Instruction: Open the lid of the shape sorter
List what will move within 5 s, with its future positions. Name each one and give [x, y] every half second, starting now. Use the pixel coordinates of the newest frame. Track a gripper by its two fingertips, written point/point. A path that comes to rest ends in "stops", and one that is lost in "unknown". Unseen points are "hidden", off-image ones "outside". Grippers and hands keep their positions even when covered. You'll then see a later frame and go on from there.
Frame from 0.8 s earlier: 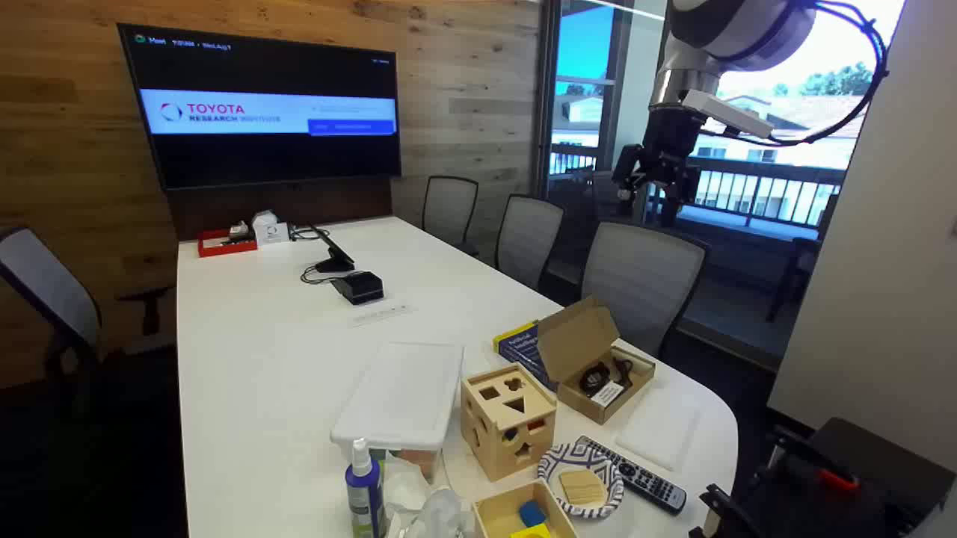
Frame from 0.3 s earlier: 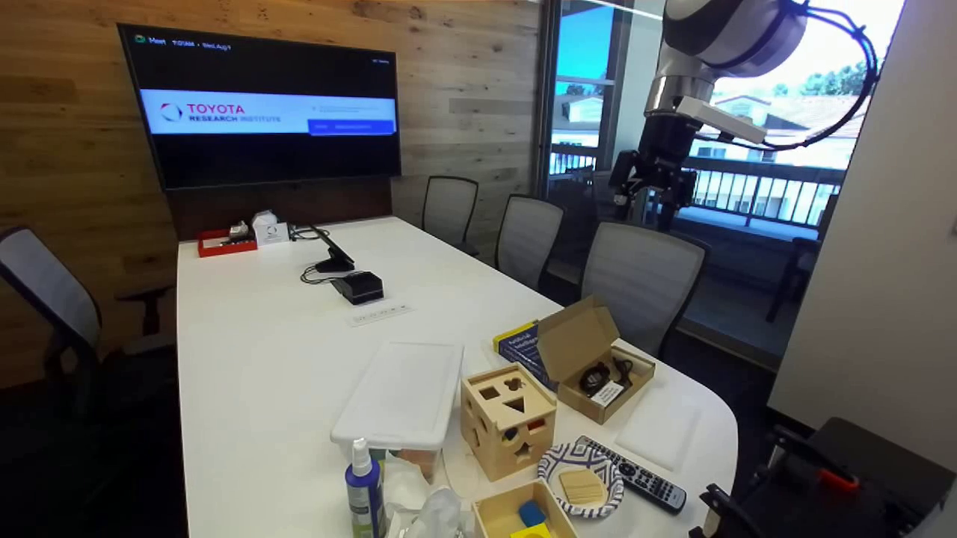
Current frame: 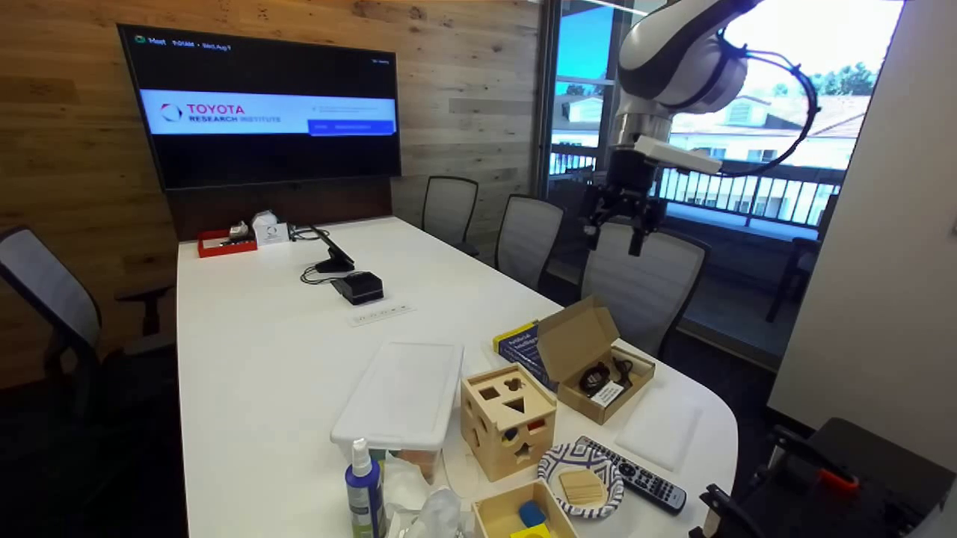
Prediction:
wooden lid with shape holes: [508, 396] [508, 396] [508, 396] [508, 396] [508, 396] [508, 396] [509, 397] [510, 397] [515, 408] [522, 420] [527, 427]
patterned paper plate: [580, 481] [580, 481] [580, 481] [580, 481] [580, 481] [580, 481] [580, 481] [580, 481] [585, 486] [590, 493] [594, 496]
gripper: [631, 255]/[592, 249] [560, 306]/[517, 309] [541, 342]/[500, 348] [526, 359]/[489, 367] [512, 374]/[476, 383] [513, 377]/[477, 386] [517, 380]/[481, 390] [515, 384]/[479, 394] [521, 398]/[484, 407] [529, 409]/[490, 417] [531, 415]/[491, 421]

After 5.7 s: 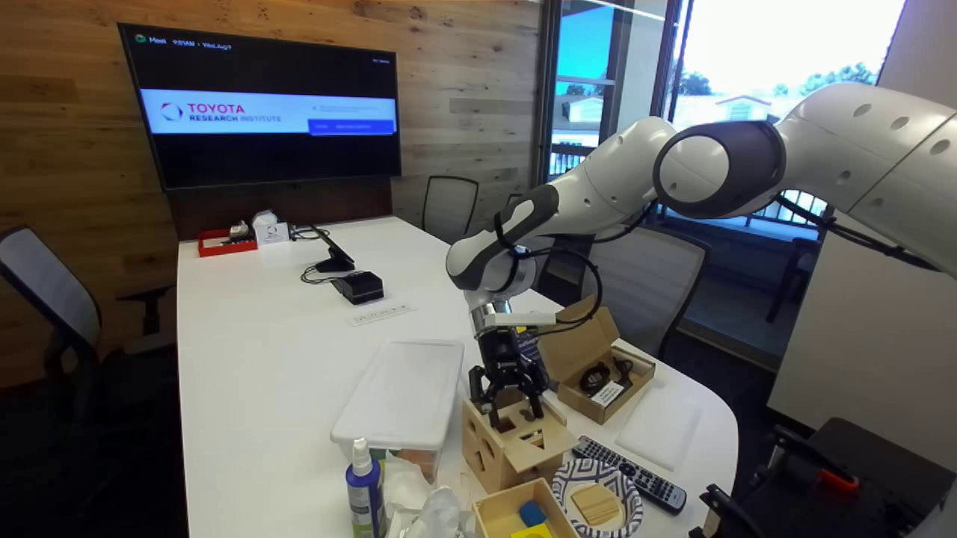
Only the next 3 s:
gripper: [537, 420]/[497, 426] [537, 423]/[497, 429] [535, 426]/[495, 432] [534, 430]/[493, 435] [524, 423]/[483, 425] [525, 368]/[482, 373] [527, 313]/[484, 321]

